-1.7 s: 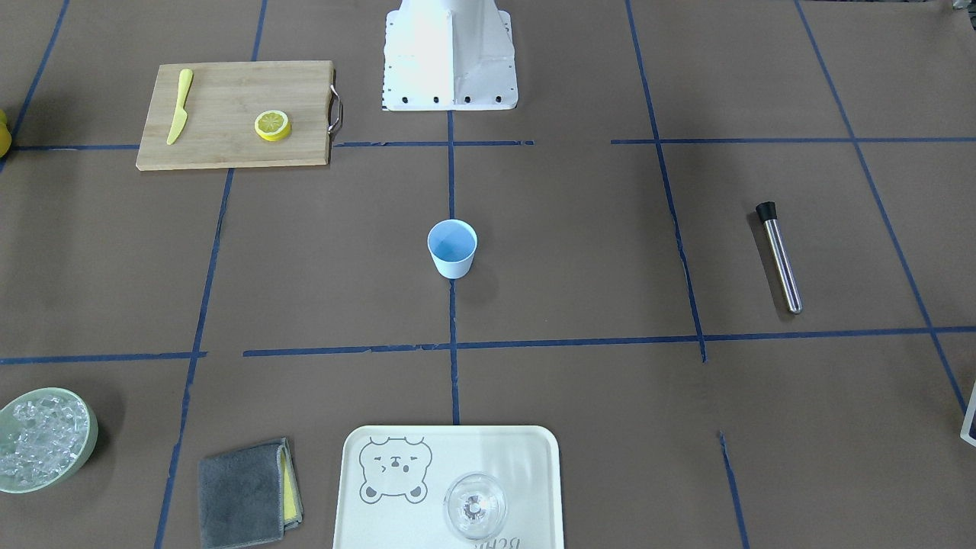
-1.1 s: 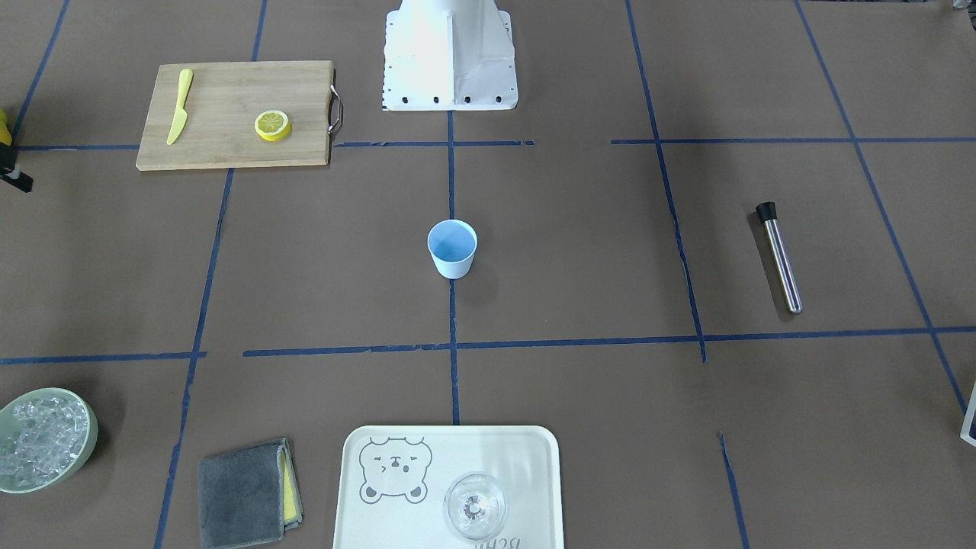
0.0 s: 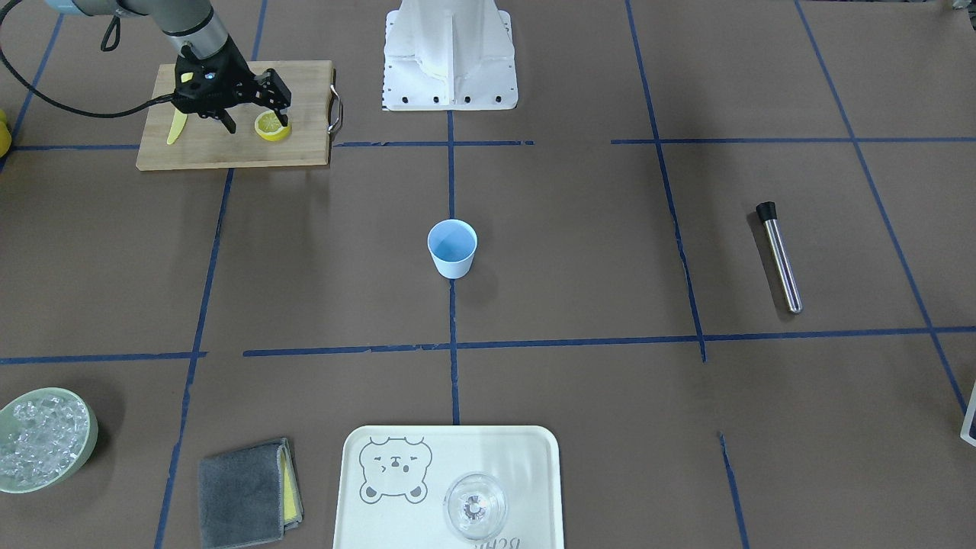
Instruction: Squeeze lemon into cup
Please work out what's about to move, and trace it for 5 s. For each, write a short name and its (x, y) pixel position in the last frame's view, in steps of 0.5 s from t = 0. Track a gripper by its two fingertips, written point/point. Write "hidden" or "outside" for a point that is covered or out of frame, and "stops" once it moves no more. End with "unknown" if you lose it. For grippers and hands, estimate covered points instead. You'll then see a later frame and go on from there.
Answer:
lemon slice: (271, 122) (271, 122) (271, 122) (271, 122) (271, 122) (270, 122) (266, 121) (263, 120) (261, 117) (295, 131) (347, 155)
robot's right gripper: (283, 128)/(235, 134) (288, 116)/(242, 119) (290, 111)/(244, 114) (299, 116)/(253, 118) (294, 125)/(250, 126) (290, 130)/(250, 131) (286, 134)/(258, 135) (280, 137)/(255, 137) (279, 134)/(254, 135) (290, 130)/(264, 132) (350, 155)/(322, 157)

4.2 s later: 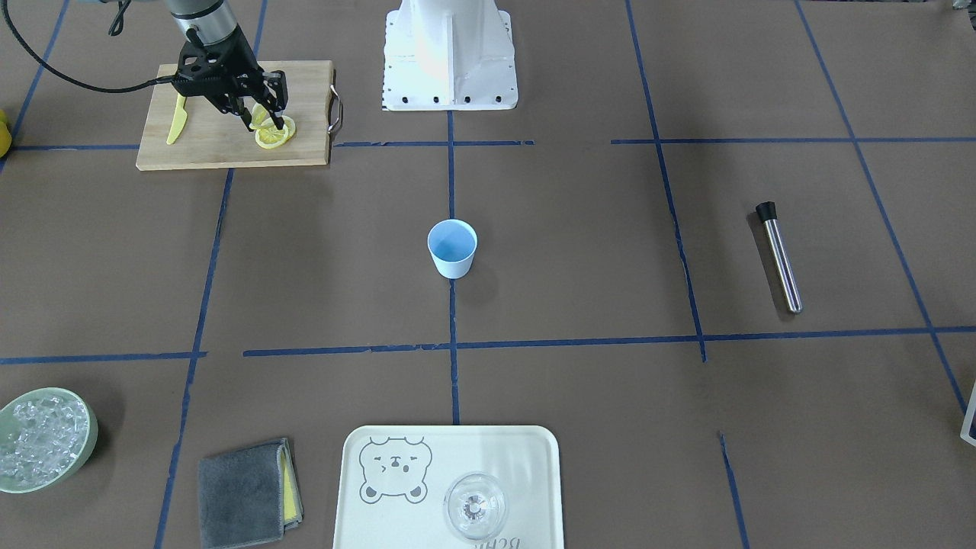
lemon slice: (261, 116) (313, 139) (364, 162) (406, 188) (437, 215) (452, 236) (453, 250) stops
steel muddler with black tip: (779, 256) (779, 256) (779, 256) (779, 256) (779, 256) (779, 256) (779, 256) (779, 256) (779, 256) (775, 256) (740, 249)
robot's left gripper: outside outside outside outside outside outside outside (919, 250)/(869, 243) (812, 284)/(766, 282) (797, 280)/(760, 279) (784, 279)/(769, 278)
robot's right gripper: (281, 131)/(255, 132) (304, 133)/(278, 135) (379, 170)/(350, 172) (457, 218)/(425, 216) (473, 240)/(440, 236) (464, 242)/(430, 237) (469, 237)/(419, 229) (389, 225)/(338, 220) (320, 223)/(267, 220) stops

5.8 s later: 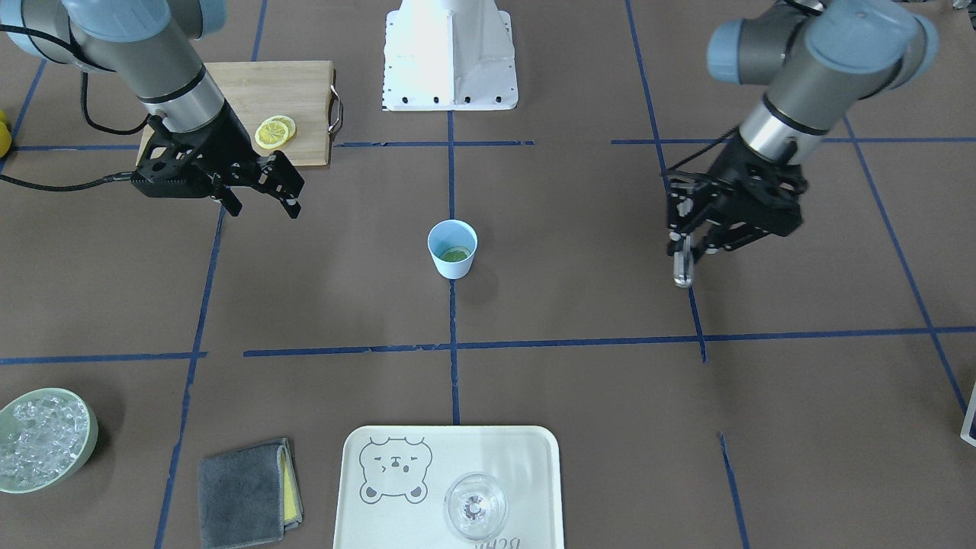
steel muddler with black tip: (682, 239) (581, 215) (481, 191) (456, 195) (453, 206) (450, 217) (451, 224) (451, 230) (446, 222) (440, 184) (515, 197)
robot's left gripper: (690, 262)/(672, 255) (541, 223)/(523, 210) (464, 199)/(445, 185) (474, 193)/(455, 182) (467, 207)/(449, 197) (456, 220)/(438, 210) (457, 237)/(440, 228) (454, 236)/(437, 227) (450, 227)/(433, 218) (449, 186)/(429, 174) (502, 188)/(481, 176)
robot's right gripper: (297, 216)/(243, 213) (244, 210)/(188, 207) (220, 206)/(163, 202) (221, 203)/(165, 200) stops

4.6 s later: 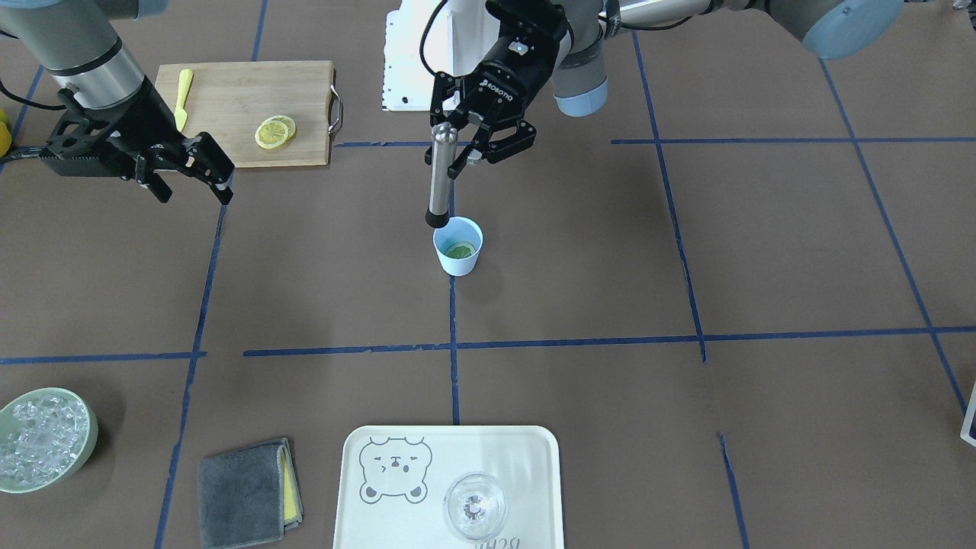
steel muddler with black tip: (439, 177) (530, 202) (620, 226) (704, 241) (766, 220) (787, 214) (776, 222) (765, 229) stops
robot's left gripper: (451, 179)/(430, 167) (519, 196)/(498, 184) (622, 253)/(603, 243) (724, 257)/(707, 251) (793, 235)/(778, 233) (805, 237)/(790, 238) (792, 253)/(776, 254) (775, 251)/(760, 251) (772, 249)/(757, 250) (773, 249)/(758, 250) (782, 249)/(750, 250)

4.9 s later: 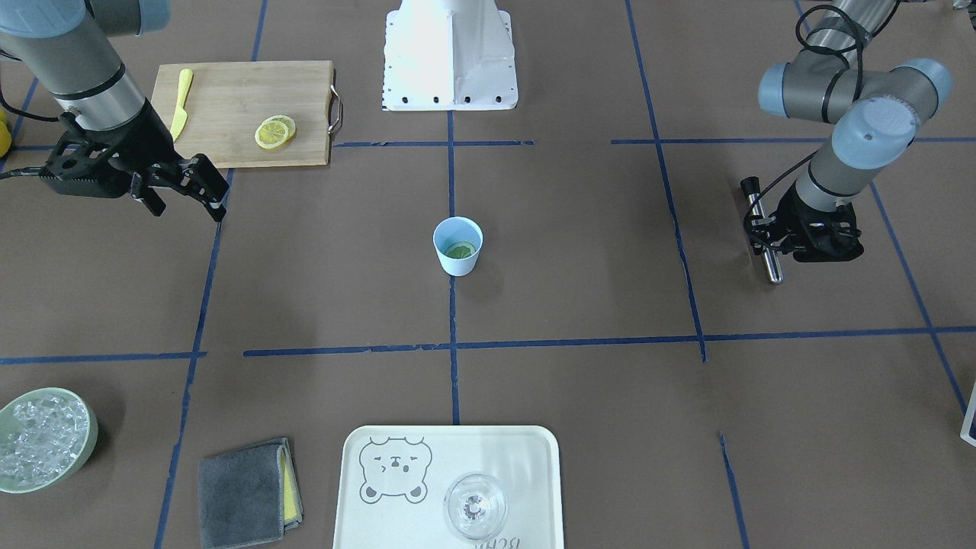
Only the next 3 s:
robot's left gripper: (776, 250)/(756, 250) (791, 241)/(741, 241) (849, 214)/(795, 206) outside/(927, 167) outside/(960, 154) outside/(961, 143) outside/(962, 142)
robot's right gripper: (220, 218)/(164, 212) (220, 215)/(164, 210) (156, 218)/(96, 217) (35, 216)/outside outside outside outside

